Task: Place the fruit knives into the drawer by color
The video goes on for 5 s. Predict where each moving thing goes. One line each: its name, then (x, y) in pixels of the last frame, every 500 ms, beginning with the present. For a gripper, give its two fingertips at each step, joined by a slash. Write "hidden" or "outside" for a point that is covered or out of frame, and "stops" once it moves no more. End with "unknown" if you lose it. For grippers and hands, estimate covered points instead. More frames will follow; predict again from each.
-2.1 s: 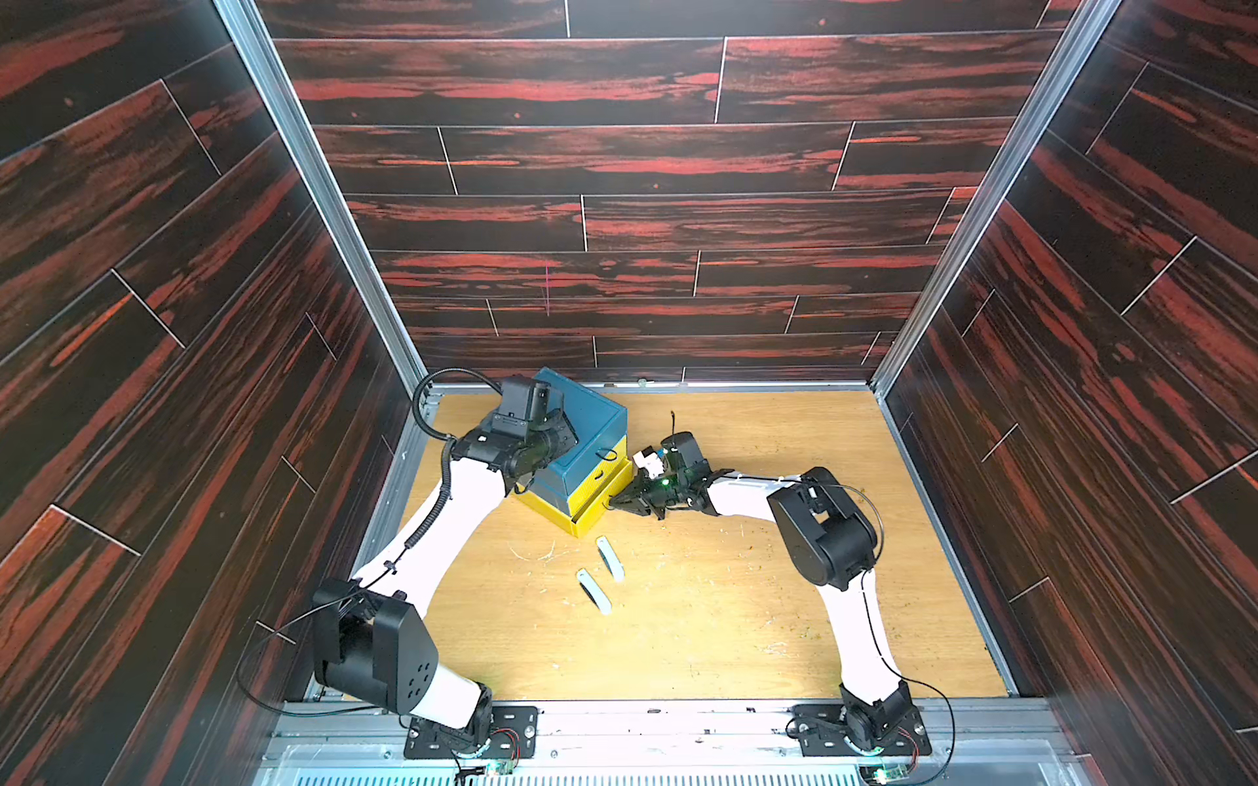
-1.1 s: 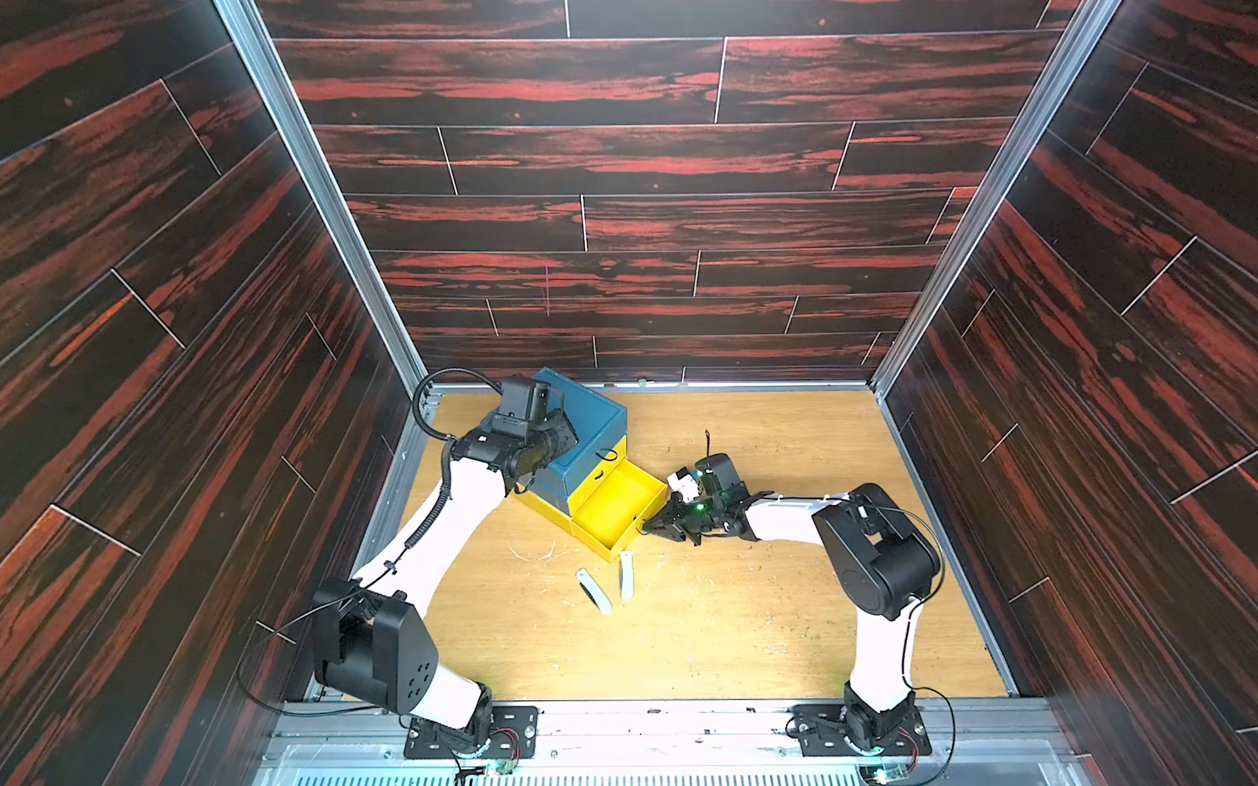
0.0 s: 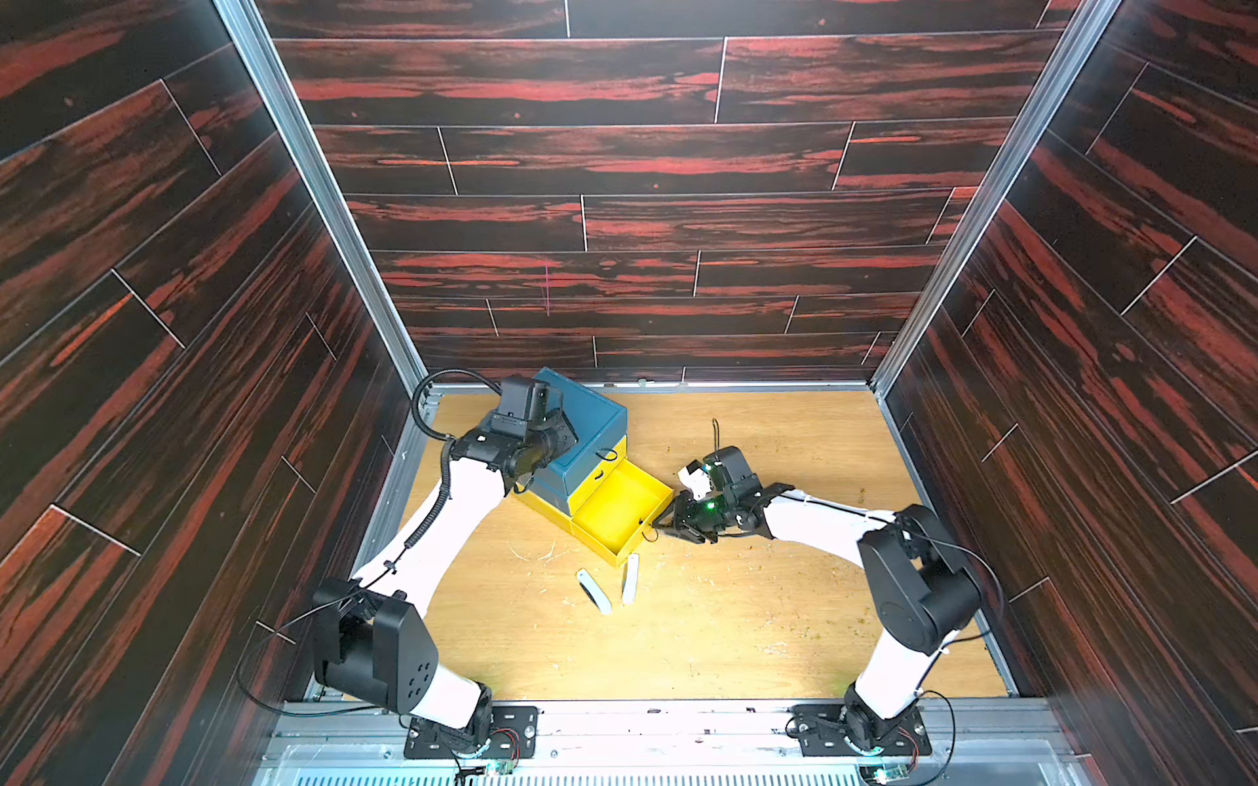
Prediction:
right gripper: (655, 521)/(660, 531) (627, 562)/(651, 566) (623, 588)/(647, 588) (617, 584)/(641, 584) (619, 587)/(643, 586) (621, 591)/(645, 588) (624, 594)/(647, 590) stops

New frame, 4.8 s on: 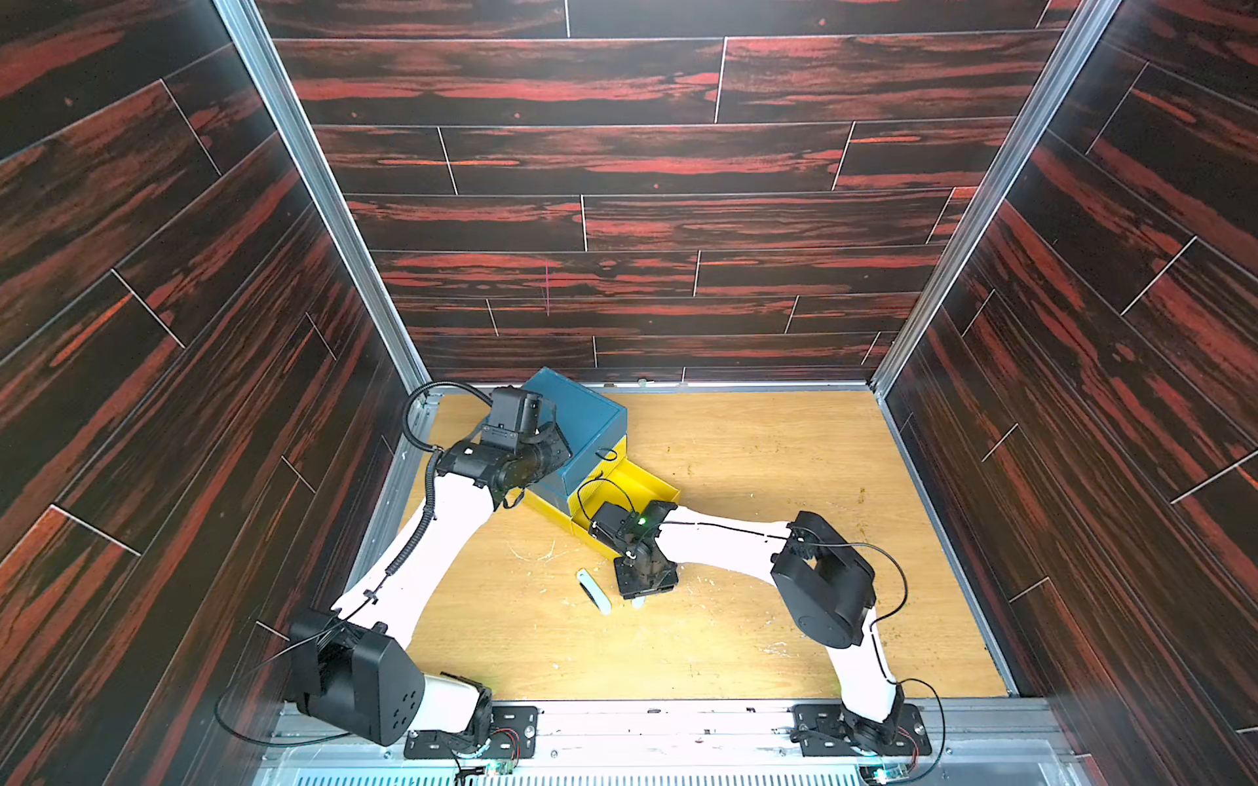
right gripper: (625, 595)/(647, 591) (639, 603)/(660, 599) (625, 578)/(647, 574) (623, 565)/(644, 562) (630, 571)/(651, 567) (634, 582)/(656, 579) (639, 593)/(660, 591) (640, 591)/(661, 589) (642, 568)/(664, 568) (639, 542)/(661, 540) (647, 560)/(668, 560)

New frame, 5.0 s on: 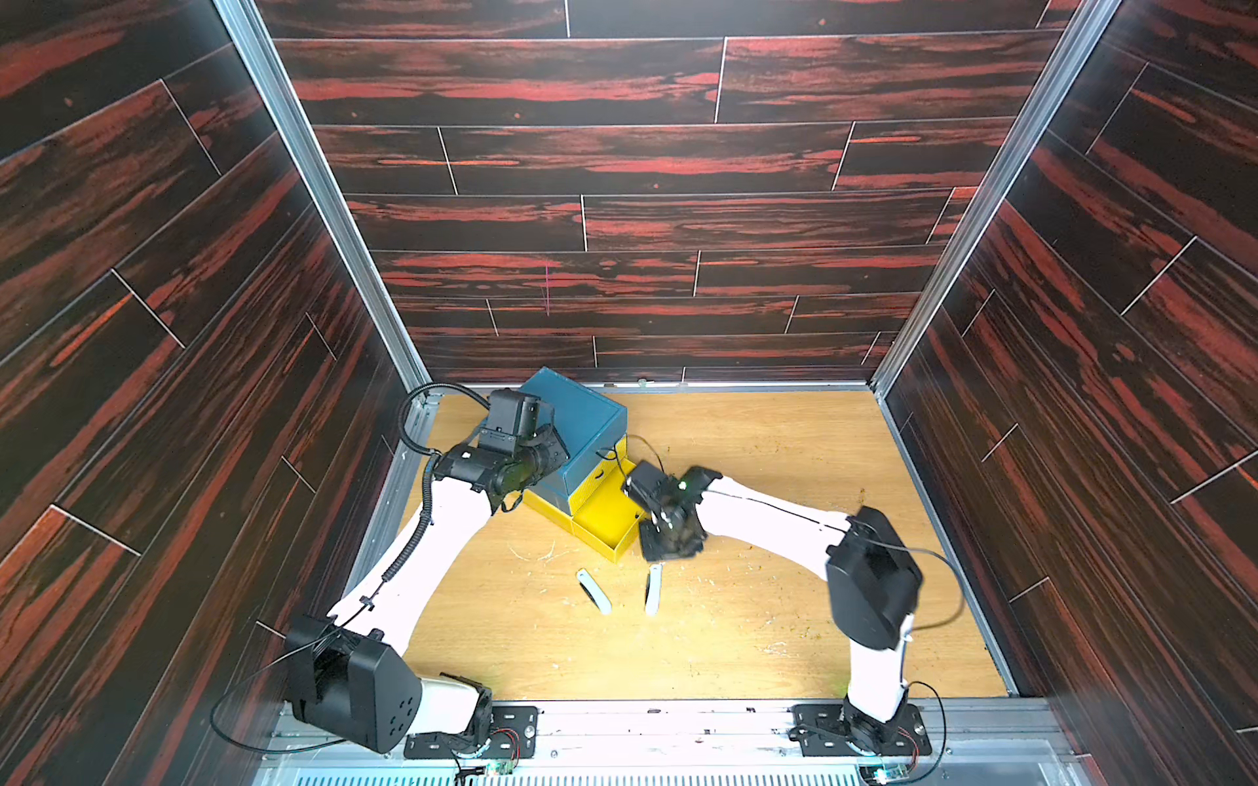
pale mint fruit knife: (653, 589) (653, 589) (654, 589) (661, 584) (647, 546) (633, 507) (627, 500) (625, 508) (620, 509) (618, 512) (616, 522)
right gripper: (647, 558)/(668, 558) (644, 589)/(666, 587) (643, 597)/(663, 595) (653, 590)/(666, 590) (639, 552)/(653, 552) (626, 513)/(639, 513) (619, 506)/(633, 506) (617, 514)/(631, 514) (612, 515)/(625, 515) stops

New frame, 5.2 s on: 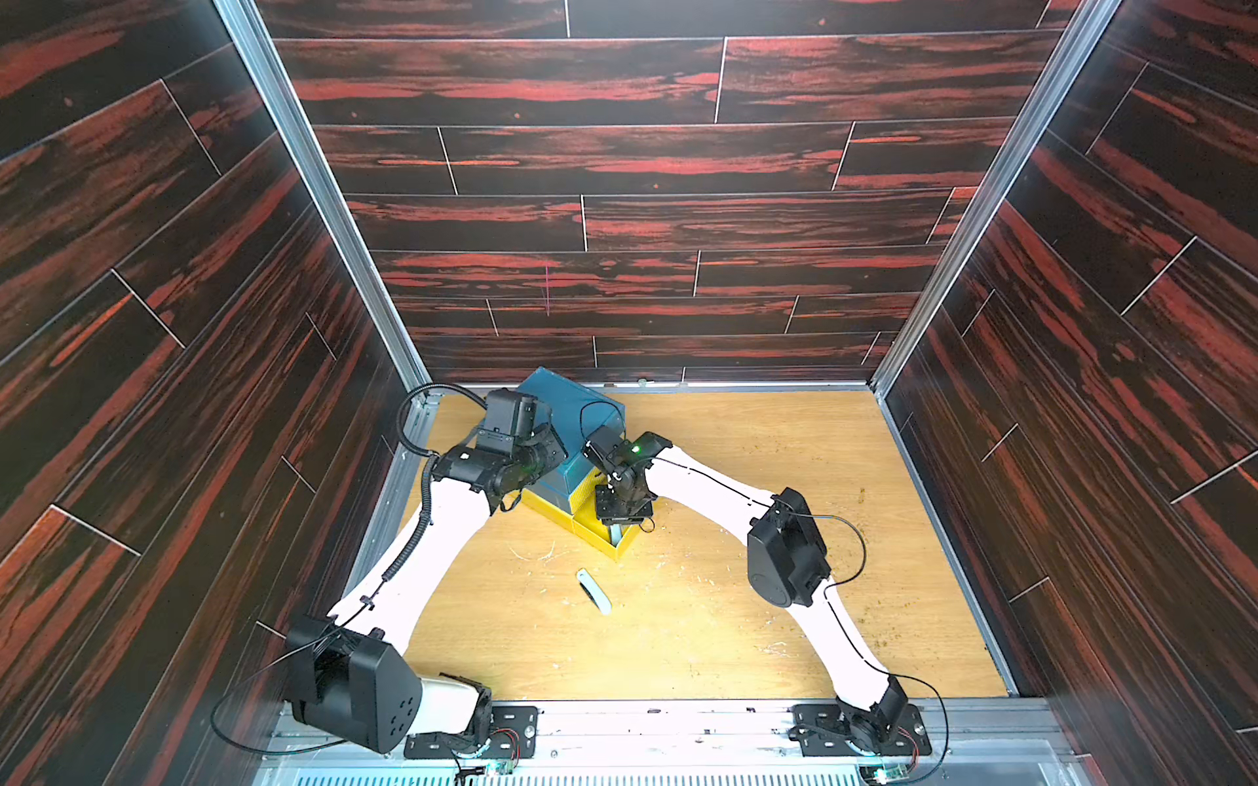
pale mint fruit knife: (594, 591) (594, 591) (594, 591) (594, 591) (593, 592) (592, 594) (593, 598) (603, 604) (618, 593) (633, 555) (643, 500)
right gripper: (603, 523)/(625, 523) (620, 539)/(641, 537) (599, 604)/(619, 594) (586, 613)/(603, 601) (584, 612)/(601, 601) (587, 609)/(600, 601) (591, 608)/(603, 603) (600, 616)/(612, 610) (614, 606)/(626, 600) (628, 569)/(641, 564) (637, 513)/(651, 511)

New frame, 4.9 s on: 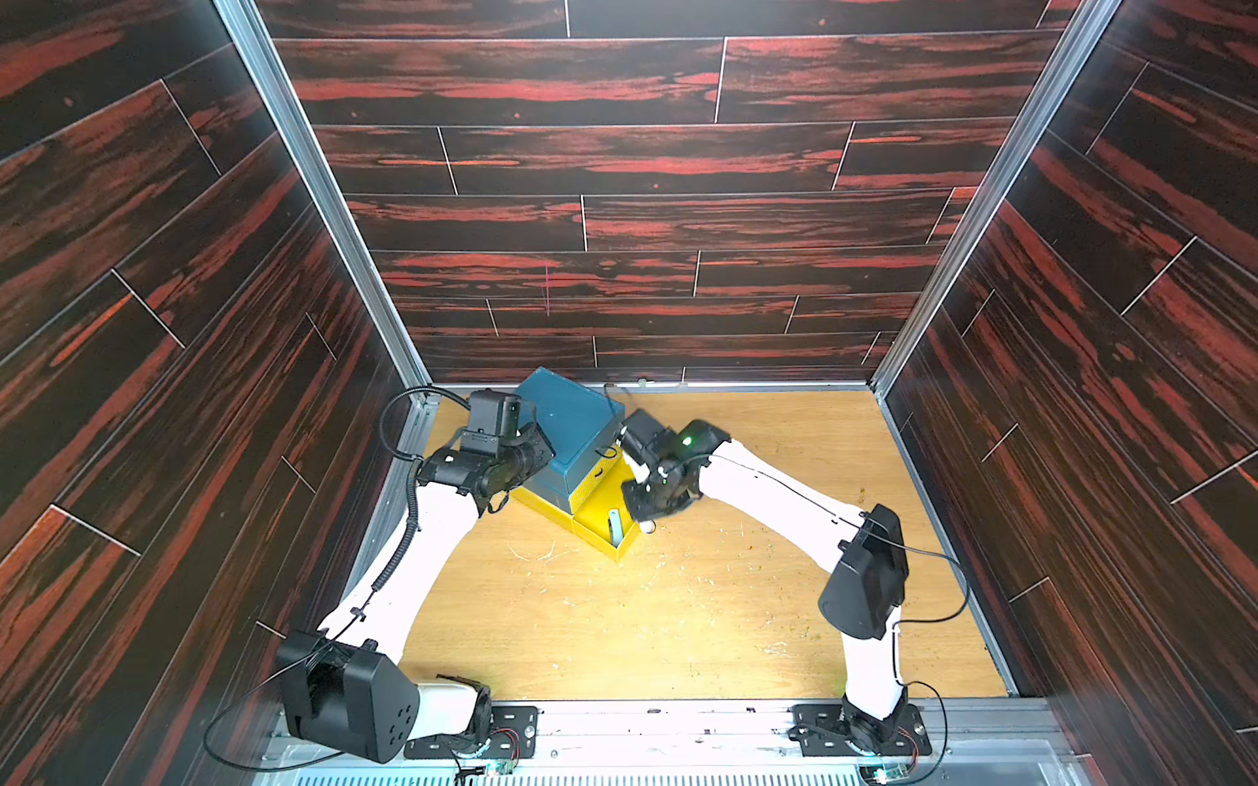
right gripper: (643, 519)/(657, 515) (621, 499)/(635, 499) (626, 512)/(640, 512) (627, 508)/(641, 509) (626, 503)/(639, 505) (625, 501)/(639, 503) (625, 503)/(639, 505) (623, 504)/(641, 506) (621, 501)/(643, 503) (629, 474)/(651, 476) (657, 511)/(672, 516)

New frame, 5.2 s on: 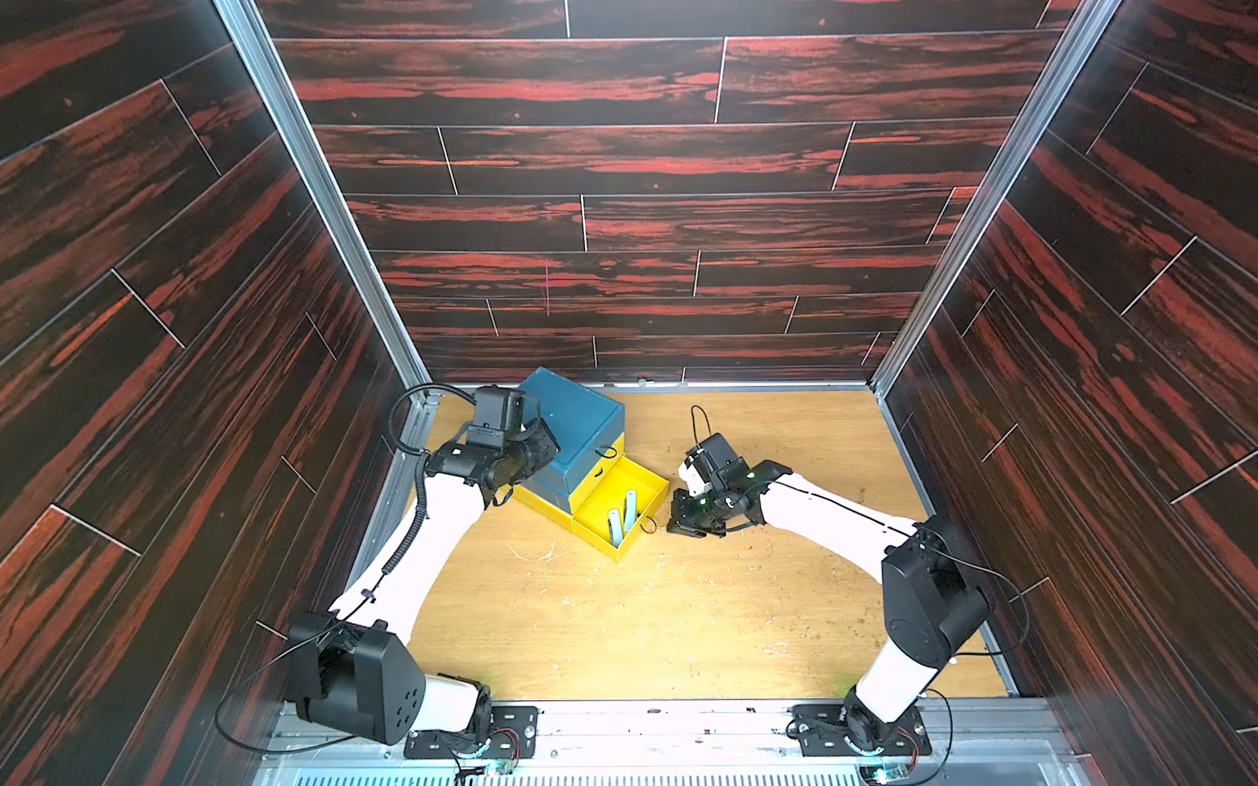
yellow drawer: (617, 509) (617, 509) (614, 506) (610, 504) (598, 497) (588, 491) (583, 487) stops
pale mint fruit knife: (615, 527) (615, 527) (613, 525) (610, 523) (597, 514) (586, 507) hidden hidden hidden hidden hidden
pale mint fruit knife: (629, 511) (629, 511) (626, 509) (624, 507) (611, 499) (598, 491) hidden hidden hidden hidden hidden
left gripper: (543, 419)/(558, 450) (543, 419)/(558, 450) (543, 419)/(559, 450) (544, 419)/(560, 450) (544, 419)/(560, 450) (544, 419)/(560, 450) (544, 419)/(560, 450) (544, 419)/(560, 450) (538, 410)/(555, 442) (515, 426)/(533, 456) (495, 458)/(513, 487)
right gripper: (668, 527)/(680, 533) (662, 529)/(672, 534) (651, 522)/(661, 528) (639, 516)/(649, 522) (623, 507)/(633, 512) (609, 499)/(619, 505) (601, 495)/(610, 501) (602, 501)/(612, 507) (630, 498)/(643, 508) (685, 486)/(697, 508) (719, 485)/(725, 515)

